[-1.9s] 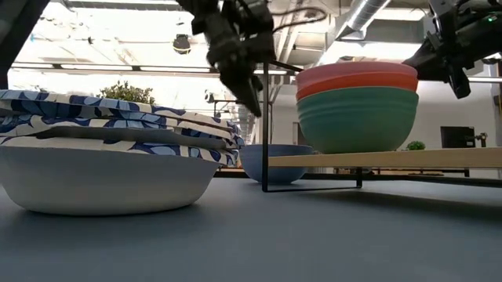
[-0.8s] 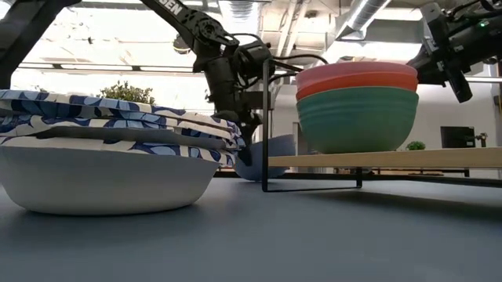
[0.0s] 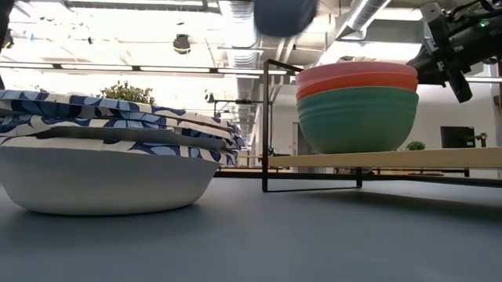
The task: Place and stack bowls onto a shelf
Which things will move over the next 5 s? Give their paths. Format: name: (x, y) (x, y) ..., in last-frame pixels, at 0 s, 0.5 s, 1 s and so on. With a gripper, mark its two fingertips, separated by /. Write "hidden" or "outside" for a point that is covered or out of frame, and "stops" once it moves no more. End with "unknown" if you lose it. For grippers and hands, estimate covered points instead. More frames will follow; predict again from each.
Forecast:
blue plastic bowl: (285, 8) (350, 3) (357, 25) (351, 48) (349, 46) (347, 56) (347, 56) (347, 56) (347, 58) (347, 61) (347, 64)
robot's left gripper: outside outside (362, 13)/(362, 13) (361, 27)/(361, 27) (354, 21)/(354, 17) (350, 16)/(351, 0) outside (367, 3)/(367, 3) (390, 13)/(390, 13) (376, 32)/(376, 32) (369, 4)/(369, 4)
robot's right gripper: (391, 78)/(393, 82) (393, 85)/(395, 89) (395, 88)/(396, 91) (396, 90)/(398, 94) (396, 91)/(398, 94) (396, 91)/(398, 94) (396, 91)/(398, 94) (397, 92)/(399, 96) (398, 95)/(400, 98) (390, 72)/(391, 76) (389, 35)/(388, 40)

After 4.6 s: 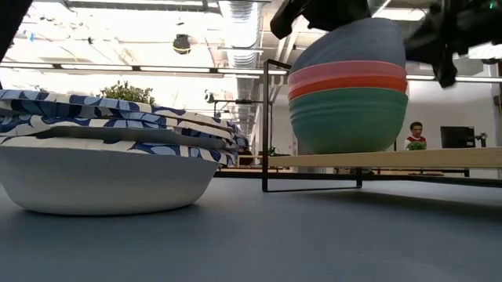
robot's left gripper: (375, 37)/(375, 37) outside outside outside outside outside outside outside outside outside outside
robot's right gripper: (387, 52)/(387, 56) (388, 35)/(387, 40) (385, 45)/(384, 50) (388, 50)/(386, 55) (389, 21)/(385, 27) (382, 4)/(380, 10) outside outside outside outside outside

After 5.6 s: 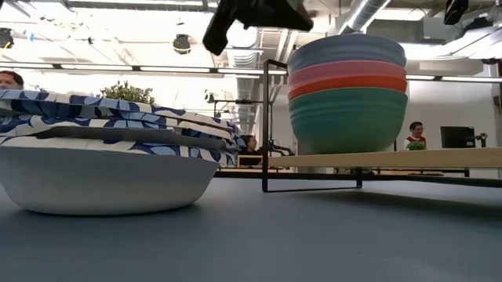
robot's left gripper: (314, 22)/(314, 22) (308, 39)/(308, 39) (310, 43)/(310, 43) outside (159, 54)/(178, 25) (51, 56)/(80, 37) outside/(39, 31) (43, 85)/(83, 77) (38, 106)/(68, 102) (59, 109)/(69, 108) (28, 98)/(51, 96)
robot's right gripper: outside outside outside outside outside outside outside (411, 15)/(409, 19) (405, 26)/(404, 30) stops

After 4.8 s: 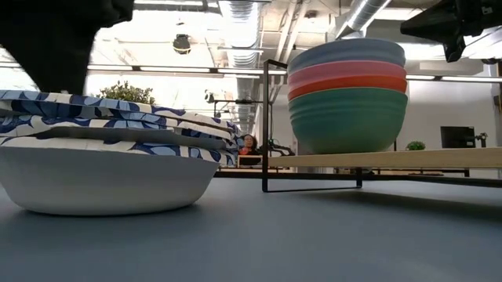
blue-patterned paper bowl: (104, 135) (105, 134) (112, 133) (117, 122) (128, 78) hidden hidden hidden hidden (449, 2) (486, 16)
stack of patterned paper bowls: (107, 158) (107, 158) (115, 158) (120, 156) (125, 157) stops
robot's left gripper: (59, 99)/(74, 96) (27, 115)/(52, 113) (36, 117)/(53, 116) (50, 113)/(50, 113) (78, 65)/(78, 65) outside outside outside outside outside (445, 5)/(445, 5)

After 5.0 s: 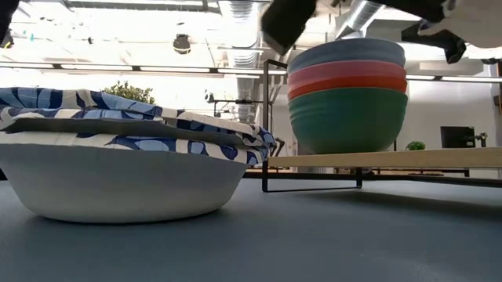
blue-patterned paper bowl: (486, 16) (490, 32) (488, 36) (487, 38) (483, 42) (478, 48) (483, 58) (493, 71) (500, 77) (500, 114) (500, 114)
robot's left gripper: (445, 5)/(445, 5) (435, 29)/(435, 29) (430, 32)/(430, 32) (426, 34)/(426, 34) (423, 36)/(423, 36) (416, 42)/(416, 42) (415, 41)/(415, 41) (452, 58)/(452, 58) (479, 57)/(479, 57) (464, 62)/(491, 37) (500, 37)/outside

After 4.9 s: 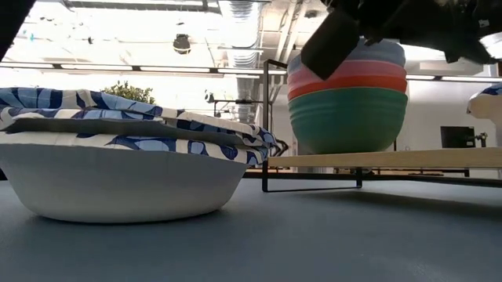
robot's left gripper: (495, 47)/outside outside outside outside outside (45, 7)/outside (36, 97)/(58, 75) (26, 99)/(39, 77) (52, 116)/(67, 102) (83, 125)/(97, 114) (97, 124)/(111, 114)

